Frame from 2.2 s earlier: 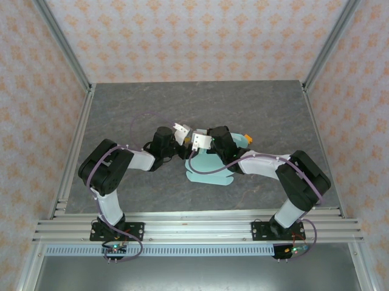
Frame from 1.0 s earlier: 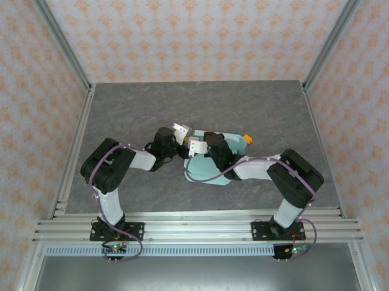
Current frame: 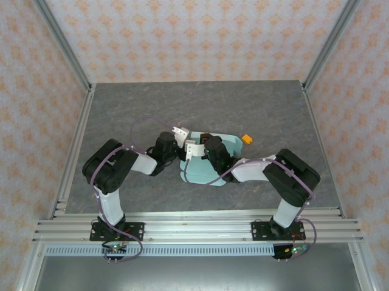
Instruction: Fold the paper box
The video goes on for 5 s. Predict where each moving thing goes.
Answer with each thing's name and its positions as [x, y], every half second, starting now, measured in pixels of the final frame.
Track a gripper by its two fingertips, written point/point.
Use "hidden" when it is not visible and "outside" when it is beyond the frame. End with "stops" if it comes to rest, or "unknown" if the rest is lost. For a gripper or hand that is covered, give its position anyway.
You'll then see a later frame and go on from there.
mint green paper box: [208, 157] [205, 157] [203, 156] [203, 156] [199, 153] [190, 148] [185, 145] [184, 145] stops
robot's left gripper: [188, 141]/[194, 144] [187, 140]/[191, 141] [188, 139]/[190, 139] [188, 138]/[189, 139] [181, 136]/[182, 136] [173, 136]/[174, 136] [167, 135]/[168, 135] [166, 136]/[167, 136] [166, 137]/[167, 137] stops
robot's right gripper: [202, 135]/[202, 135] [200, 134]/[200, 134] [198, 134]/[198, 134] [199, 134]/[199, 134] [199, 135]/[201, 131] [203, 130]/[210, 122] [195, 117]/[208, 111] [190, 126]/[202, 122] [184, 123]/[196, 122] [186, 123]/[193, 126] [193, 126]/[205, 129]

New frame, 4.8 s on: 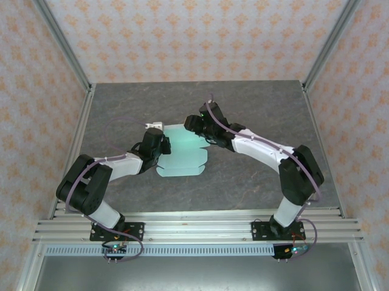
robot's right gripper: [188, 122]/[198, 126] [198, 144]/[212, 145] [198, 144]/[212, 146] [196, 139]/[208, 141] [191, 140]/[199, 140] [193, 143]/[203, 142] [215, 131]/[226, 129] [220, 122]/[228, 120] [206, 135]/[212, 131] [201, 136]/[206, 132] [196, 135]/[202, 131]

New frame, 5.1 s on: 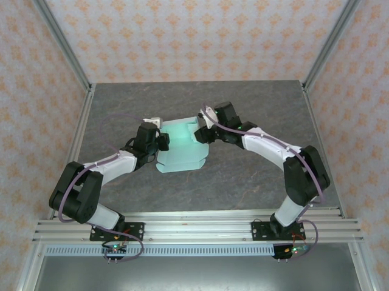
mint green paper box: [181, 144] [183, 142] [184, 140] [185, 140] [184, 141] [182, 143] [179, 150] [176, 158] [179, 157] [185, 151] [186, 151]
robot's left gripper: [166, 137]/[167, 137] [167, 135]/[168, 135] [168, 134]/[169, 134] [170, 133]/[171, 133] [168, 134]/[169, 134] [167, 134]/[168, 134] [165, 143]/[166, 143] [161, 151]/[162, 152] [167, 152]/[168, 153] [176, 138]/[184, 142] [160, 111]/[171, 114]
robot's right gripper: [196, 134]/[201, 131] [197, 129]/[202, 126] [201, 122]/[203, 122] [205, 120]/[206, 120] [201, 122]/[209, 120] [189, 129]/[204, 125] [199, 126]/[216, 122] [210, 144]/[227, 140] [212, 144]/[228, 140] [214, 145]/[230, 142] [217, 137]/[233, 135]

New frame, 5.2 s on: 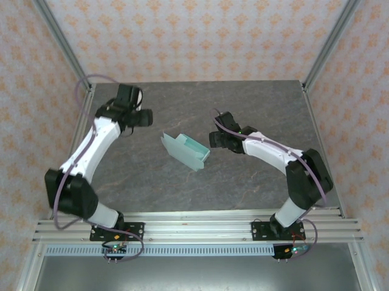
mint green paper box: [186, 151] [186, 151] [189, 145] [193, 140] stops
robot's left gripper: [136, 118]/[149, 118] [156, 163]/[163, 161] [169, 156]/[174, 155] [171, 139]/[176, 138] [155, 153]/[163, 150] [172, 164]/[182, 160] [180, 157]/[188, 153] [176, 153]/[183, 149] stops
robot's right gripper: [215, 139]/[231, 137] [211, 143]/[225, 141] [211, 152]/[224, 150] [205, 159]/[217, 158] [218, 130]/[230, 132] [212, 122]/[220, 125] [210, 130]/[216, 133] [210, 137]/[217, 141] [208, 136]/[213, 139] [207, 139]/[212, 140] [209, 140]/[212, 140]

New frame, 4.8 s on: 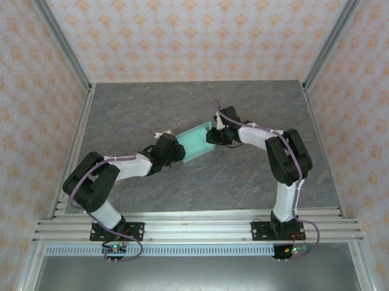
mint green paper box: [194, 141] [194, 134] [194, 133] [192, 131] [191, 131] [192, 133] [193, 135] stops
robot's left gripper: [176, 152]/[182, 150] [172, 148]/[180, 145] [170, 149]/[179, 145] [170, 149]/[179, 147] [169, 151]/[177, 148] [168, 152]/[177, 149] [168, 153]/[177, 150] [169, 155]/[179, 152] [166, 151]/[176, 148] [168, 145]/[178, 141] [164, 143]/[174, 140]
robot's right gripper: [208, 139]/[212, 140] [212, 138]/[214, 138] [213, 136]/[216, 136] [211, 136]/[213, 135] [212, 135]/[214, 135] [212, 137]/[218, 135] [210, 139]/[221, 138] [206, 139]/[215, 138] [204, 148]/[214, 149] [215, 141]/[227, 142] [243, 132]/[256, 136]

